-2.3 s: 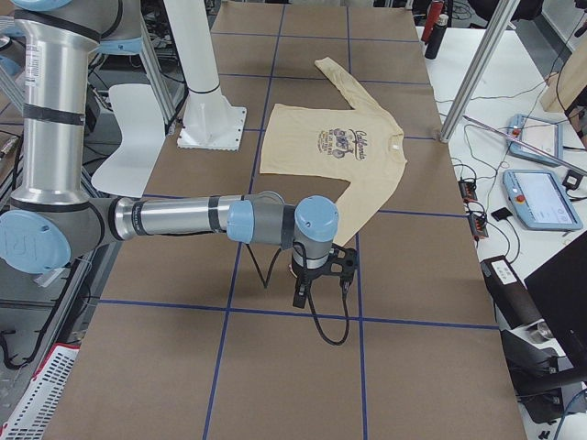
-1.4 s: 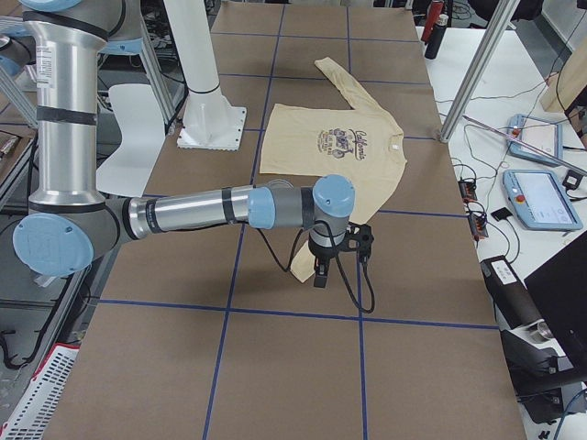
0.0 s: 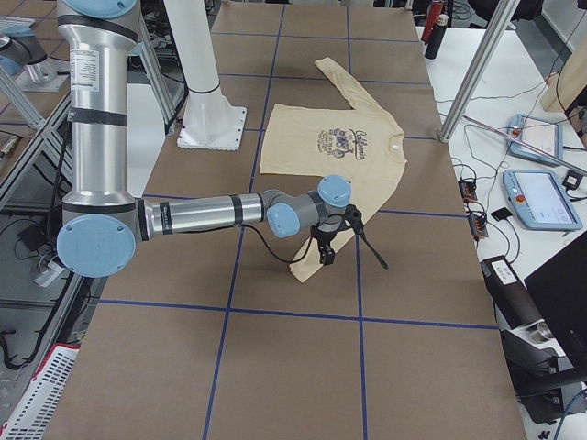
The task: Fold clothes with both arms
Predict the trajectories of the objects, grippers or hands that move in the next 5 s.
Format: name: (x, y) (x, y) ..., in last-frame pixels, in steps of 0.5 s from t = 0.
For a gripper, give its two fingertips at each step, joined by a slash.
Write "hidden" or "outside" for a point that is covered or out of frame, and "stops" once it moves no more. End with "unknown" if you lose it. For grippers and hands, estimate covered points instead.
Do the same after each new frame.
robot's right gripper: (314, 237)/(323, 261) (309, 249)/(318, 272) (307, 253)/(317, 276) (305, 254)/(313, 278) (299, 260)/(307, 284) (297, 261)/(304, 284) (296, 261)/(303, 283) (296, 264)/(302, 280) (300, 263)/(301, 266) (305, 253)/(305, 254) (333, 204)/(333, 205)

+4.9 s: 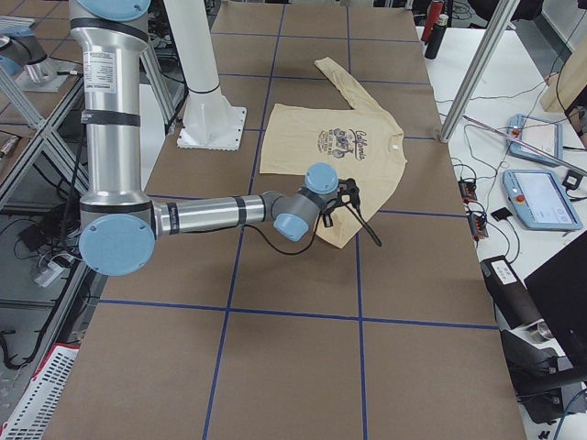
robot's right gripper: (325, 217)/(325, 218) (357, 164)/(357, 165) (380, 117)/(380, 118) (382, 99)/(383, 100) (381, 94)/(381, 94) (367, 103)/(367, 104) (363, 106)/(364, 107) (370, 95)/(372, 103) (367, 95)/(371, 112) (366, 108)/(370, 123) (363, 114)/(366, 127)

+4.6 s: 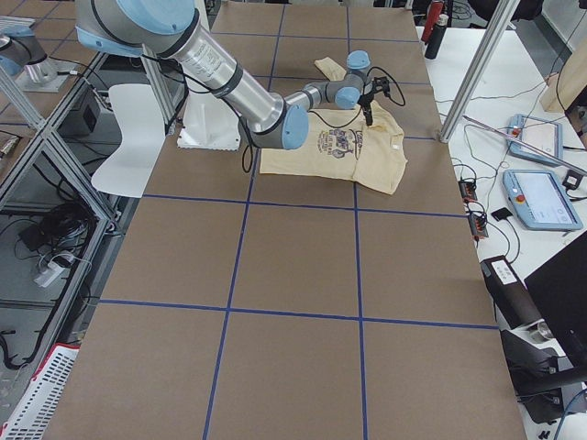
robot's left gripper: outside/(340, 3) outside/(341, 2) outside/(341, 3) outside/(341, 3) outside/(340, 3) outside/(342, 3) outside/(345, 2) (350, 3)/(349, 8) (344, 20)/(346, 26) (328, 37)/(331, 43) (319, 49)/(323, 56)
robot's right gripper: (366, 110)/(370, 125) (363, 114)/(366, 127) (367, 118)/(368, 123) (369, 114)/(369, 114) (374, 102)/(375, 106) (374, 93)/(378, 107) (371, 95)/(374, 109) (363, 118)/(367, 131) (363, 145)/(371, 158) (356, 161)/(364, 181) (339, 164)/(346, 185)

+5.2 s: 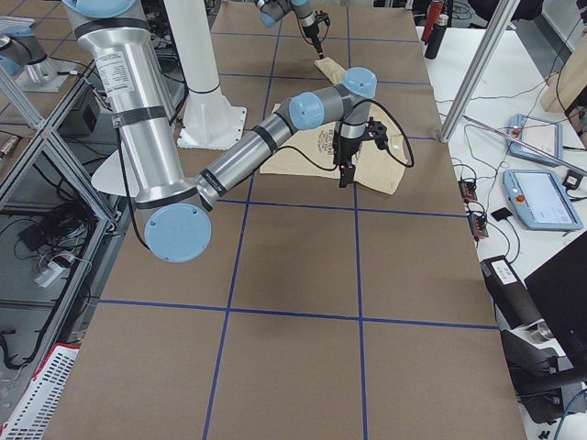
robot's left gripper: (319, 51)/(322, 58) (317, 58)/(320, 66) (317, 62)/(319, 67) (318, 62)/(318, 63) (319, 61)/(319, 61) (325, 56)/(325, 56) (340, 57)/(340, 58) (358, 85)/(358, 85) (361, 111)/(361, 111) (353, 126)/(354, 126) (340, 137)/(340, 137)
robot's right gripper: (337, 165)/(343, 186) (334, 165)/(341, 186) (334, 162)/(340, 183) (334, 163)/(340, 184) (334, 165)/(341, 186) (333, 168)/(339, 190) (324, 186)/(329, 208) (318, 197)/(322, 220) stops

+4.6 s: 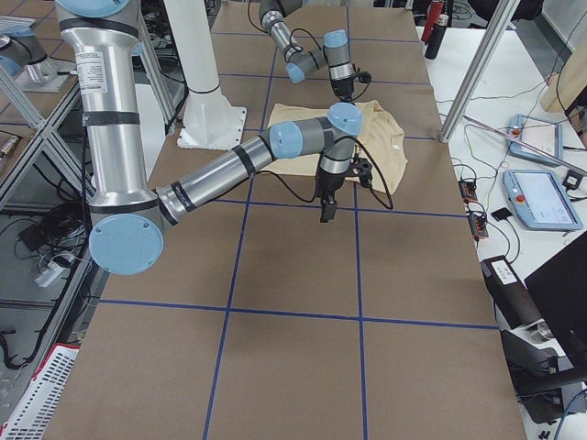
robot's left gripper: (350, 128)/(350, 128) (340, 138)/(340, 138) (349, 133)/(347, 136) (350, 133)/(349, 137) (350, 137)/(350, 143) (343, 137)/(344, 144) (338, 136)/(341, 142) (338, 136)/(341, 142) (339, 138)/(342, 143) (340, 141)/(343, 146) (341, 146)/(342, 148)

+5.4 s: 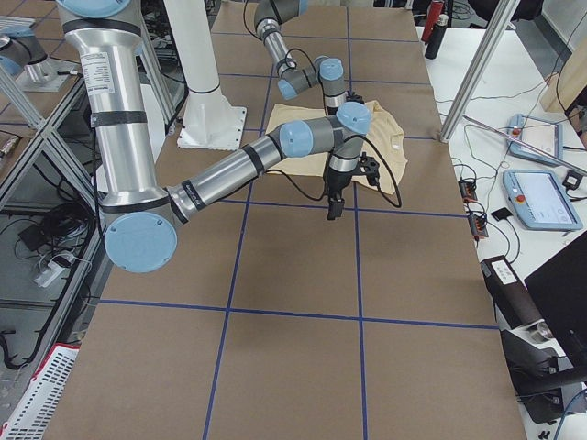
robot's left gripper: (342, 147)/(342, 147) (343, 147)/(343, 147) (340, 142)/(344, 149) (339, 138)/(344, 149) (339, 142)/(343, 149) (340, 144)/(343, 148) (342, 146)/(342, 146) (347, 147)/(347, 147) (352, 146)/(355, 148) (352, 136)/(358, 139) (339, 114)/(344, 119)
robot's right gripper: (326, 196)/(330, 219) (327, 197)/(330, 220) (327, 197)/(331, 220) (327, 197)/(331, 220) (327, 197)/(331, 220) (327, 198)/(331, 221) (328, 199)/(332, 222) (328, 198)/(332, 221) (328, 198)/(332, 220) (331, 188)/(335, 211) (326, 164)/(328, 187)

